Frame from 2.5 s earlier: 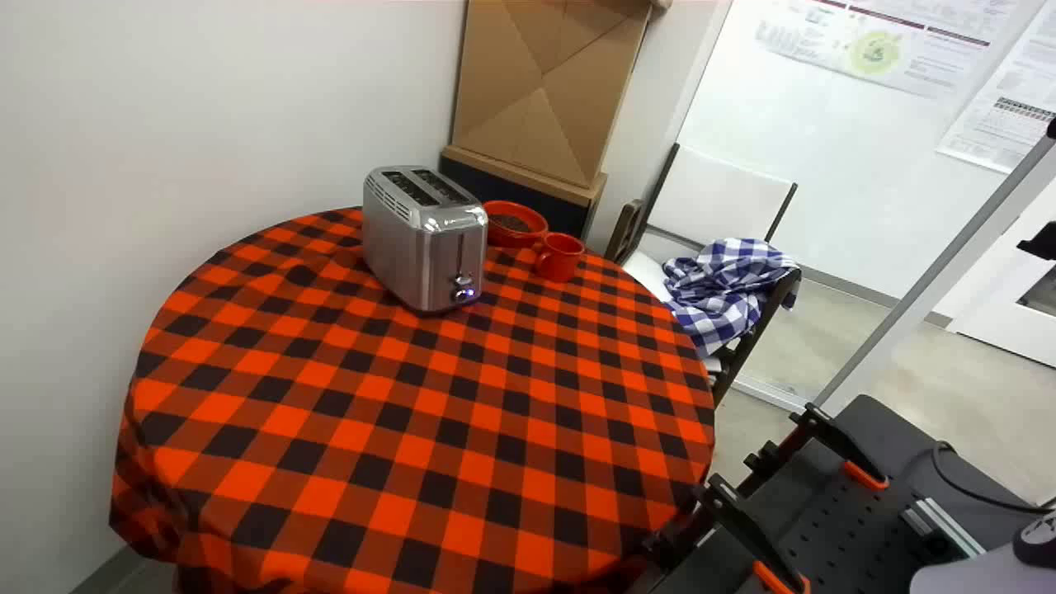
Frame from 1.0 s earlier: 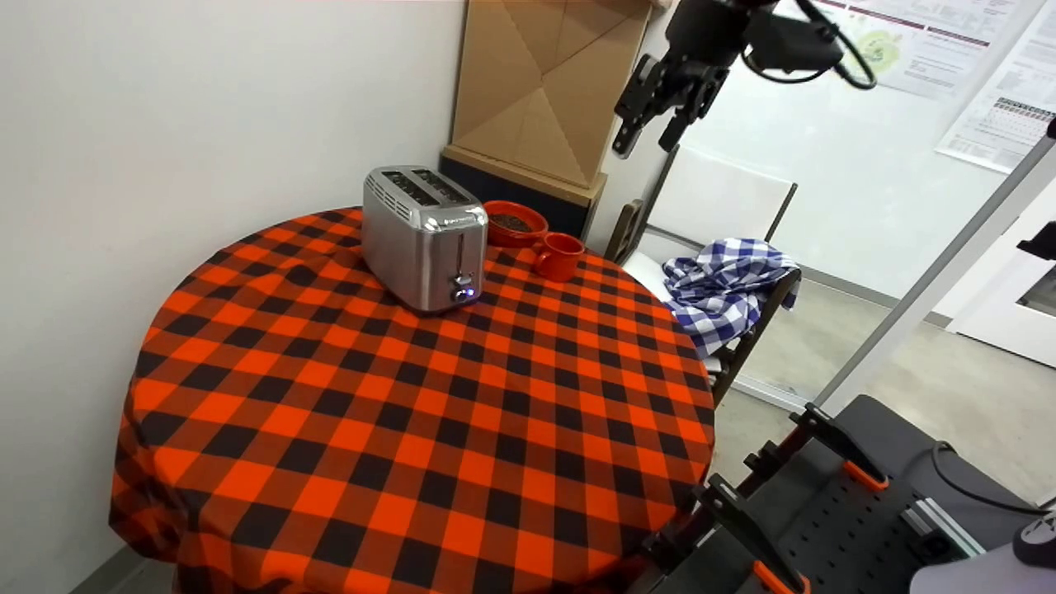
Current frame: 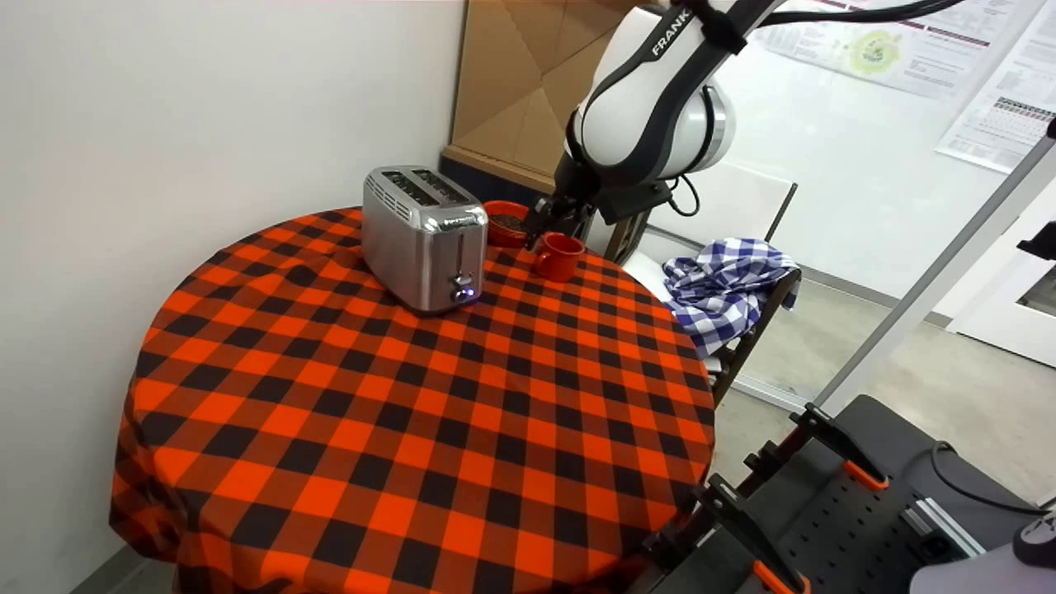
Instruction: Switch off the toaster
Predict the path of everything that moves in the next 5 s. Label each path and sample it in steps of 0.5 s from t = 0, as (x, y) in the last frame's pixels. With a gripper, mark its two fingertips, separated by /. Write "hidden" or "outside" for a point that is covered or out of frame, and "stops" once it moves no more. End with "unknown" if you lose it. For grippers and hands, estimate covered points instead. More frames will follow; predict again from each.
gripper: (567, 234)/(532, 248) (547, 248)/(513, 264) (532, 260)/(499, 280) (522, 270)/(489, 291) (514, 274)/(481, 294) (512, 278)/(479, 297) (512, 280)/(478, 296) (515, 271)/(480, 286) stops

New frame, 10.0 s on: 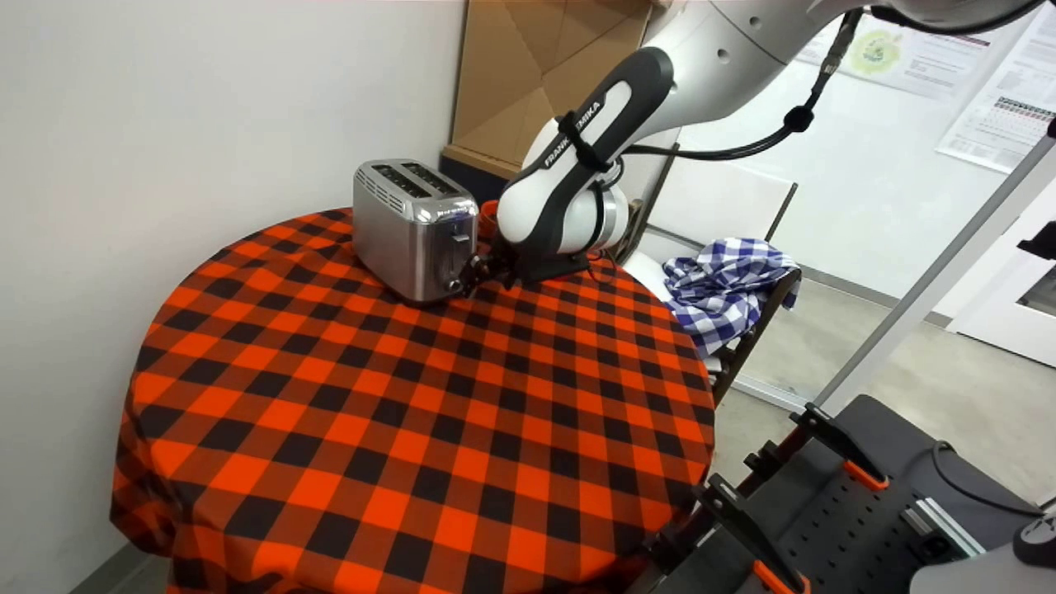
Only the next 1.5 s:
gripper: (509, 286)/(473, 295) (556, 295)/(520, 297) (594, 305)/(555, 311) (630, 303)/(591, 316)

